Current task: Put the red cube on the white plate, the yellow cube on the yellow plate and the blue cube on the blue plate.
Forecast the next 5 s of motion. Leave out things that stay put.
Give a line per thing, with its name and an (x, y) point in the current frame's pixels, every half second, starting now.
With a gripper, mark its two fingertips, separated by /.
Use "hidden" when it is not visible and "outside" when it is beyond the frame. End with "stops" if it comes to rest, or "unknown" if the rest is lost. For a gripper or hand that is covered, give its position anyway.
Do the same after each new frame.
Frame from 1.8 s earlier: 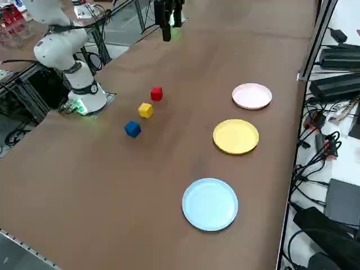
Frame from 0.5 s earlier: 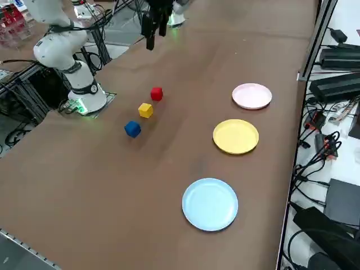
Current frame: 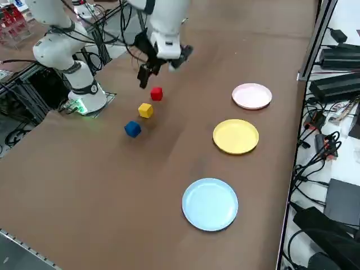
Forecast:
blue cube: (133, 129) (133, 129) (133, 129) (133, 128) (133, 127) (133, 126) (145, 124) (167, 134) (186, 158) (205, 182) (207, 190)
gripper: (143, 86)/(155, 73) (124, 113)/(139, 100) (121, 124)/(136, 112) (125, 129)/(139, 117) (126, 134)/(139, 122) (127, 133)/(137, 125) (135, 126)/(146, 116) (170, 144)/(181, 132) (193, 179)/(204, 166) (202, 191)/(212, 177) (201, 201)/(211, 188)

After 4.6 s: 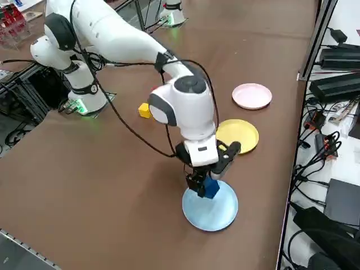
blue cube: (209, 188) (207, 191) (204, 195) stops
gripper: (202, 195)/(213, 181) (199, 203)/(210, 189) (196, 205)/(209, 188) (200, 198)/(215, 179) (190, 132)/(204, 113) (168, 78)/(180, 61) (151, 79)/(162, 65) (135, 96)/(144, 82) (137, 109)/(145, 96) (141, 115)/(148, 102) (141, 116)/(149, 103)

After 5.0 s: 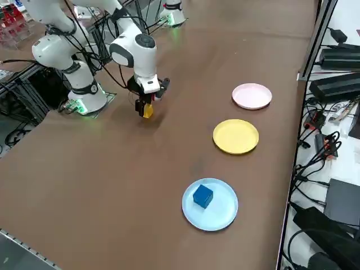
yellow cube: (146, 110) (146, 110) (147, 110) (159, 102) (188, 95) (222, 117) (235, 130) (233, 136) stops
gripper: (141, 116)/(149, 103) (141, 116)/(148, 104) (141, 116)/(146, 107) (149, 106)/(155, 97) (182, 99)/(189, 88) (219, 126)/(224, 114) (230, 137)/(234, 125) (229, 142)/(234, 128) (231, 140)/(237, 124) (227, 109)/(233, 93) (214, 65)/(220, 51)

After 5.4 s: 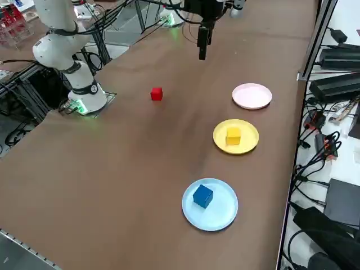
red cube: (156, 94) (156, 94) (156, 94) (156, 94) (156, 94) (156, 94) (156, 94) (161, 91) (168, 87) (174, 83) (194, 81)
gripper: (202, 59)/(208, 44) (182, 60)/(190, 46) (172, 68)/(178, 55) (157, 80)/(164, 66) (150, 89)/(155, 77) (149, 96)/(154, 85) (152, 95)/(157, 85) (154, 98)/(158, 88) (155, 98)/(158, 90) (168, 92)/(171, 84) (194, 77)/(197, 68)

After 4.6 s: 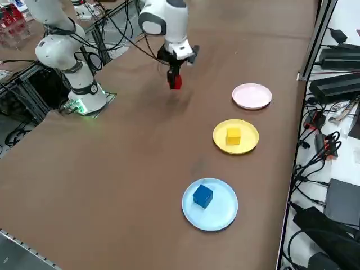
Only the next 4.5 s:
red cube: (175, 82) (200, 81) (224, 79) (243, 81) (247, 91) (247, 94) stops
gripper: (172, 88)/(176, 79) (202, 78)/(205, 68) (226, 85)/(228, 75) (243, 86)/(244, 77) (247, 98)/(248, 89) (247, 100)/(247, 89) (248, 89)/(248, 78) (235, 61)/(239, 49) (198, 52)/(208, 37) (186, 49)/(195, 35)

